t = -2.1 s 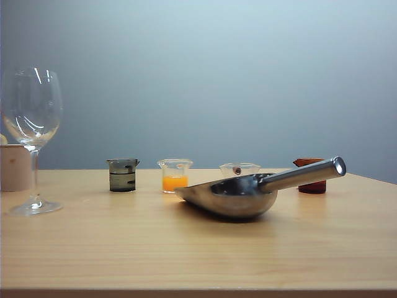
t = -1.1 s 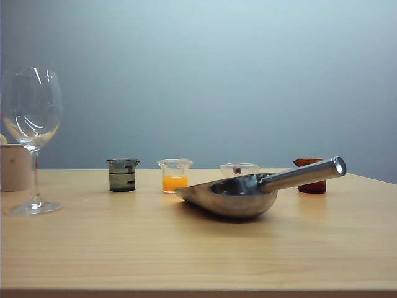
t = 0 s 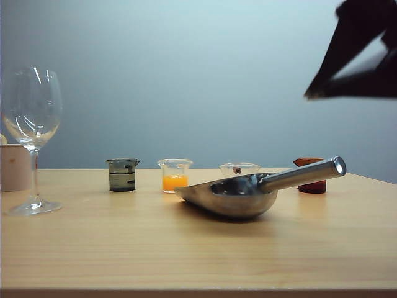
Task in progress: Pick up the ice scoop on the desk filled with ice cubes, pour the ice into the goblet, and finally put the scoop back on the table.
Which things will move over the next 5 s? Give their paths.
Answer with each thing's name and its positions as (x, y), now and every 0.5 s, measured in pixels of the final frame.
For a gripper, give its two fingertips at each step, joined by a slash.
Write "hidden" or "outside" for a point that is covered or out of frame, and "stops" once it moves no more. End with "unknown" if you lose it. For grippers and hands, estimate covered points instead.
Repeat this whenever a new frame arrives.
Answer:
pile of ice cubes: (236, 190) (236, 190) (236, 190) (236, 189) hidden hidden hidden hidden hidden hidden (208, 194)
robot's left gripper: outside outside outside (17, 2)/(17, 2) (17, 2)/(17, 2) (18, 2)/(18, 2) (18, 2)/(18, 2) (18, 2)/(18, 2) (18, 2)/(18, 2) (15, 10)/(15, 10) (15, 11)/(15, 11)
robot's right gripper: (310, 88)/(312, 90) (295, 150)/(297, 152) (277, 148)/(279, 149) (323, 171)/(325, 173) (300, 136)/(330, 168) (310, 119)/(358, 169) (301, 150)/(337, 189) (319, 161)/(337, 180) (326, 146)/(343, 165) (305, 157)/(329, 187) (309, 159)/(315, 168)

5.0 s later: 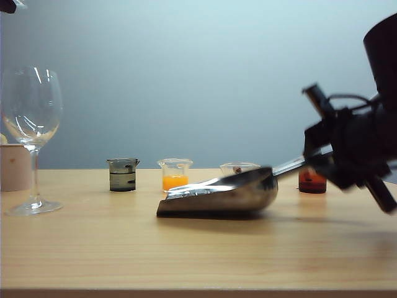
metal ice scoop: (241, 189) (247, 186) (252, 189) (243, 173) (224, 139) (193, 75) (159, 47) (120, 47) (111, 53) (125, 52) (162, 36)
pile of ice cubes: (208, 194) (205, 192) hidden hidden hidden hidden hidden hidden hidden (37, 116) (35, 117)
clear ice cube: hidden (158, 206) (152, 207) (148, 207) (143, 208) stops
clear ice cube: hidden hidden (168, 204) (162, 204) (151, 203) stops
robot's left gripper: (15, 11)/(15, 11) (12, 11)/(12, 11) (12, 11)/(12, 11) (7, 1)/(7, 1) outside outside outside outside outside stops
robot's right gripper: (309, 159)/(315, 168) (315, 152)/(320, 160) (320, 166)/(324, 174) (312, 160)/(315, 169) (293, 122)/(294, 130) (257, 75)/(258, 83) (218, 37)/(219, 44) (176, 39)/(178, 46) (163, 45)/(166, 52) (161, 44)/(164, 51) (160, 42)/(163, 48)

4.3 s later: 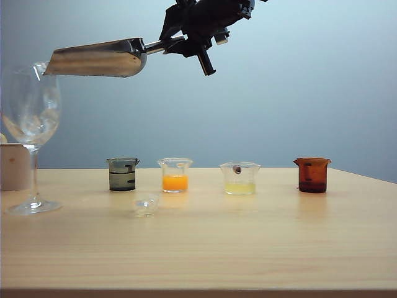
metal ice scoop: (110, 58) (148, 42) (186, 26) (265, 18) (366, 33) (396, 108) (394, 170) (381, 176) (374, 176) (372, 184) (373, 184)
pile of ice cubes: (38, 115) (36, 117) (33, 118) stops
robot's right gripper: (162, 45)/(164, 51) (160, 42)/(163, 49) (182, 38)/(184, 44) (303, 2)/(306, 8) outside outside outside outside outside outside outside

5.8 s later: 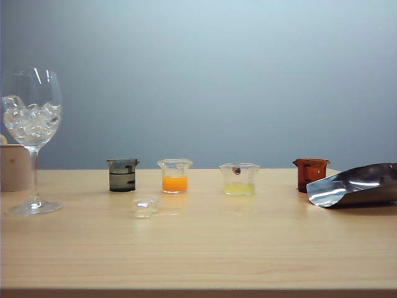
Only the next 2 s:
robot's left gripper: outside outside (5, 139)/(5, 139) (4, 141)/(4, 141) outside

